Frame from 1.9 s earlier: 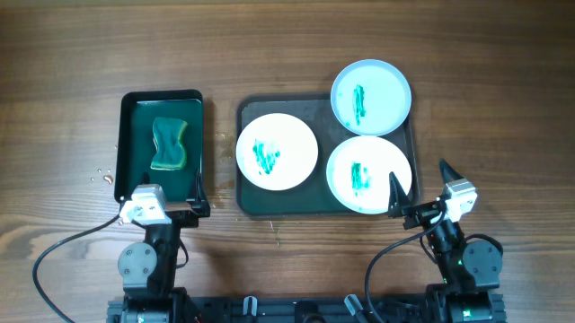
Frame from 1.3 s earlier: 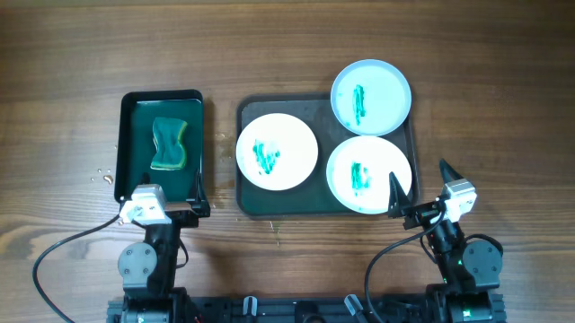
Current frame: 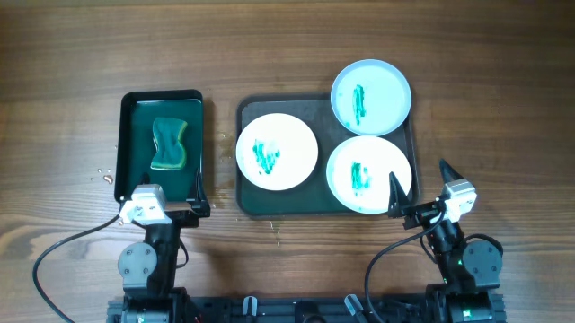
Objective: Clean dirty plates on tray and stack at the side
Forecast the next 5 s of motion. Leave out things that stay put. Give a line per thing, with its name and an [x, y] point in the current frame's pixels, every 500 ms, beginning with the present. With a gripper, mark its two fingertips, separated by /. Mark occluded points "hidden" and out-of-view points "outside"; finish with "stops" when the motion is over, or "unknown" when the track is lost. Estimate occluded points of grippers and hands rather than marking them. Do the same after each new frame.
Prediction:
robot's left gripper: [148, 173]/[194, 171] [148, 173]/[194, 171] [148, 173]/[194, 171] [148, 173]/[195, 171] [145, 165]/[195, 167] [143, 161]/[194, 159] [162, 146]/[209, 138] [155, 143]/[200, 130] [139, 148]/[175, 133] [144, 147]/[171, 137] [161, 145]/[176, 142]
robot's right gripper: [392, 173]/[439, 161] [392, 173]/[439, 161] [392, 173]/[439, 161] [393, 173]/[438, 161] [379, 175]/[423, 156] [378, 148]/[421, 130] [373, 123]/[413, 119] [313, 132]/[340, 129] [311, 139]/[321, 139] [311, 140]/[311, 140] [310, 139]/[310, 139]

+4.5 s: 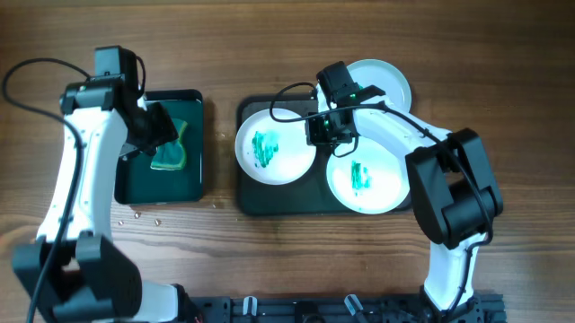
green and yellow sponge: [169, 144] [169, 135] [168, 127] [180, 122] [242, 133] [259, 140] [270, 152] [298, 159] [261, 160] [267, 147] [291, 148]
white plate with green smear: [276, 146] [275, 146] [275, 145] [275, 144] [273, 144] [273, 155] [276, 159] [278, 157] [277, 153] [279, 146] [280, 148]
robot's left gripper: [144, 147]/[171, 137] [161, 145]/[176, 142] [170, 147]/[170, 147] [181, 114]/[181, 114] [258, 124]/[259, 124] [257, 134]/[257, 134] [269, 152]/[269, 152] [301, 166]/[301, 166] [257, 154]/[257, 154] [268, 138]/[268, 138] [275, 144]/[275, 144]
robot's right gripper: [311, 140]/[311, 140] [310, 139]/[310, 139] [310, 138]/[310, 138] [310, 141]/[310, 141] [309, 145]/[310, 145] [310, 155]/[310, 155] [314, 154]/[314, 154] stops

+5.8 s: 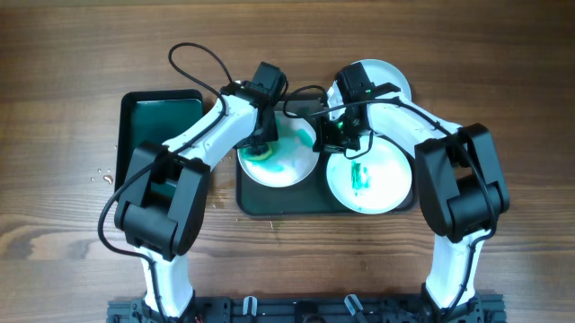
green and yellow sponge: [258, 145] [287, 160] [271, 145] [273, 163] [285, 154] [249, 154] [236, 137] [239, 122] stops
white plate with green smear: [279, 149] [279, 153] [279, 150] [279, 156] [278, 152] [277, 155] [292, 146] [308, 123] [317, 100] [327, 90] [317, 120]
robot's left gripper: [252, 140]/[253, 140] [289, 162]/[289, 162] [267, 137]/[267, 137] [279, 163]/[279, 163] [293, 137]/[293, 137] [238, 152]/[238, 152] [238, 117]/[239, 117] [238, 110]/[238, 110] stops
robot's right gripper: [316, 151]/[316, 151] [315, 151]/[316, 151] [315, 151]/[316, 151] [316, 151]/[316, 152] [316, 152]/[316, 152] [314, 154]/[314, 154] [336, 154]/[336, 154] [346, 122]/[347, 122] [354, 106]/[355, 106] [362, 100]/[363, 100] [348, 115]/[348, 115]

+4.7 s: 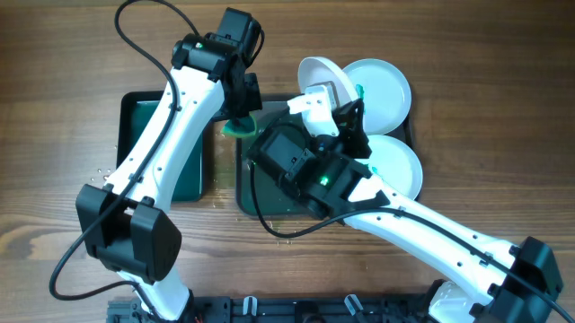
green and yellow sponge: [240, 121] [240, 121] [240, 121] [240, 121] [240, 121] [240, 121] [240, 121] [240, 122] [241, 122] [242, 122] [252, 129]
white plate with green smear: [329, 89] [334, 124] [441, 95] [472, 132] [466, 138] stops
white plate with green smear: [379, 174] [379, 174] [379, 174] [379, 174] [379, 174] [380, 175] [367, 173] [336, 168] [315, 166] [295, 164] [290, 163]
robot's left gripper: [238, 110]/[238, 110] [238, 110]/[238, 110] [238, 110]/[239, 110] [238, 110]/[239, 110] [238, 110]/[239, 110] [238, 110]/[239, 110] [238, 110]/[239, 110] [238, 112]/[238, 112] [238, 112]/[238, 112] [241, 111]/[241, 111] [253, 121]/[253, 121]
robot's right gripper: [360, 101]/[360, 101] [359, 118]/[359, 118] [480, 117]/[480, 117] [501, 159]/[501, 160] [464, 164]/[474, 176] [413, 185]/[422, 190] [417, 185]/[418, 186] [362, 175]/[362, 175] [330, 174]/[333, 175] [326, 161]/[335, 162] [328, 162]/[328, 162]

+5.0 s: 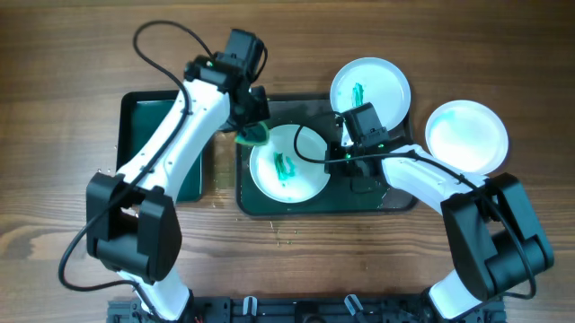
green and yellow sponge: [252, 129] [281, 165] [296, 167] [281, 164] [296, 154] [277, 159] [297, 163] [305, 148] [265, 158] [304, 159] [311, 148]
robot's left gripper: [253, 121]/[253, 121] [283, 160]/[283, 160] [307, 173]/[307, 173] [262, 166]/[263, 165] [306, 154]/[306, 154] [267, 156]/[267, 156] [299, 169]/[299, 169] [298, 151]/[298, 150] [257, 155]/[257, 155] [317, 157]/[317, 157] [302, 143]/[302, 143]

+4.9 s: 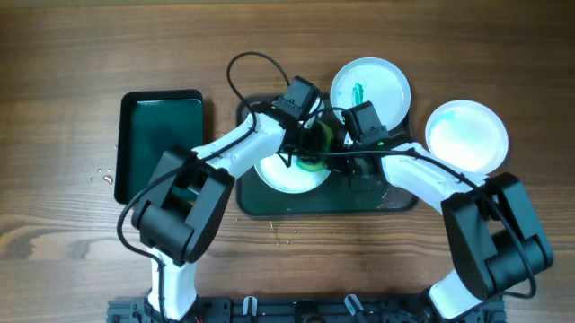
green and yellow sponge: [316, 146] [289, 154] [278, 162] [276, 152] [257, 128] stops
white plate with green smear: [294, 154] [290, 160] [289, 162] [296, 158] [311, 149] [330, 125] [350, 100] [355, 124] [368, 140] [430, 129] [475, 138]
robot's left gripper: [311, 148]/[311, 148] [261, 141]/[261, 141] [291, 173]/[291, 173] [273, 142]/[273, 142] [257, 124]/[257, 124] stops
robot's right gripper: [331, 162]/[331, 162] [327, 162]/[327, 162] [329, 163]/[329, 163] [330, 166]/[330, 166] [362, 157]/[363, 157] [391, 142]/[391, 142] [386, 111]/[387, 111] [382, 123]/[382, 123] [390, 140]/[390, 140] [488, 148]/[488, 149] [506, 170]/[506, 171]

